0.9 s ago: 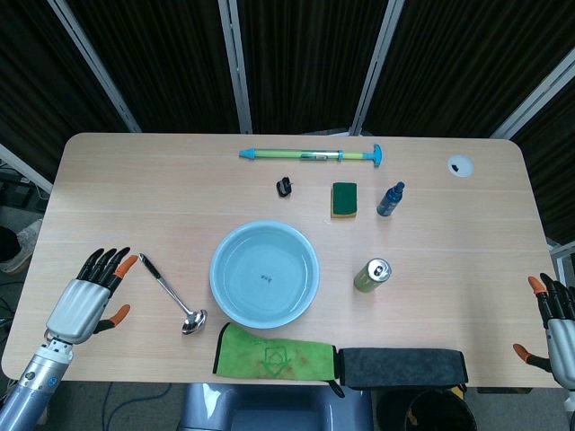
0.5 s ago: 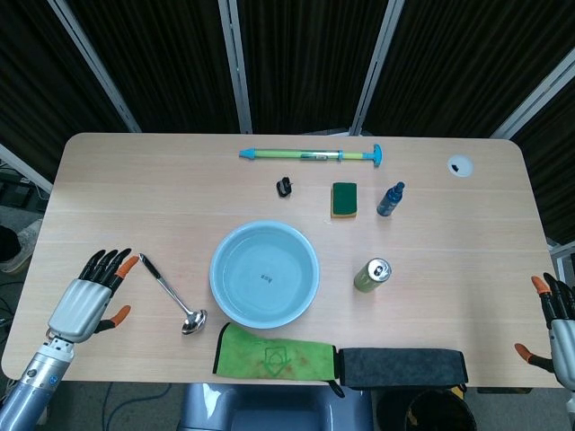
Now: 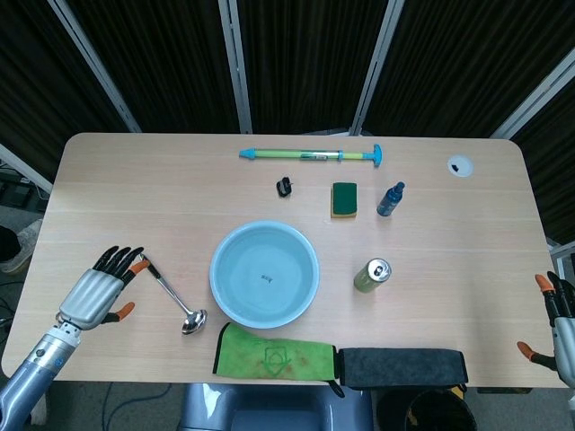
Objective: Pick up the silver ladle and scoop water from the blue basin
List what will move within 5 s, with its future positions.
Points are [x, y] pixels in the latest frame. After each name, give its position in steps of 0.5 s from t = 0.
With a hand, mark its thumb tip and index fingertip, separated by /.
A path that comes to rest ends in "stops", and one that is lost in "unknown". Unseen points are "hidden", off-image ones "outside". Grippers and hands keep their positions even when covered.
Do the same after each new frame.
left robot hand: [134, 304]/[149, 262] [155, 288]/[160, 276] [166, 295]/[171, 286] [161, 298]/[166, 288] [161, 296]/[165, 287] [165, 294]/[168, 285] [167, 292]/[170, 284] [168, 291]/[171, 283] [166, 290]/[169, 284] [164, 292]/[167, 286] [164, 297]/[167, 291]
right robot hand: [518, 343]/[536, 276] [521, 340]/[542, 273] [526, 337]/[548, 270] stops

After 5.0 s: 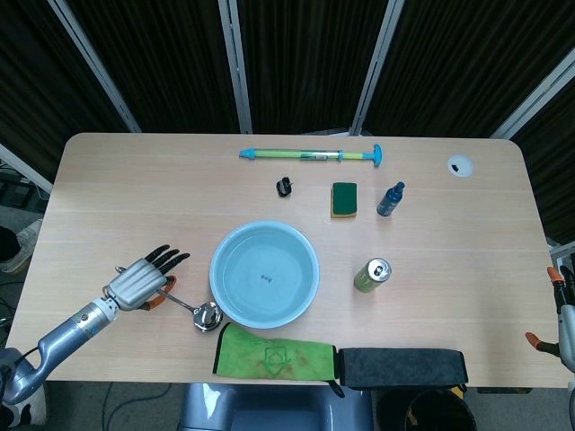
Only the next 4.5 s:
silver ladle with black handle: [172, 298] [172, 302] [172, 305] [186, 306] [199, 275] [227, 262] [251, 267] [246, 267] [236, 253] [235, 238]
left robot hand: [164, 297]/[167, 291] [162, 299]/[166, 294] [162, 302]/[165, 297] [174, 304]/[179, 298] [187, 273]/[192, 267] [217, 259]/[221, 254] [242, 264]/[247, 258] [237, 264]/[242, 258] [227, 251]/[232, 246] [229, 238]/[234, 232]
right robot hand: [526, 333]/[549, 268] [526, 335]/[550, 268] [527, 338]/[551, 271] [527, 341]/[552, 274] [527, 342]/[551, 274] [528, 342]/[551, 273] stops

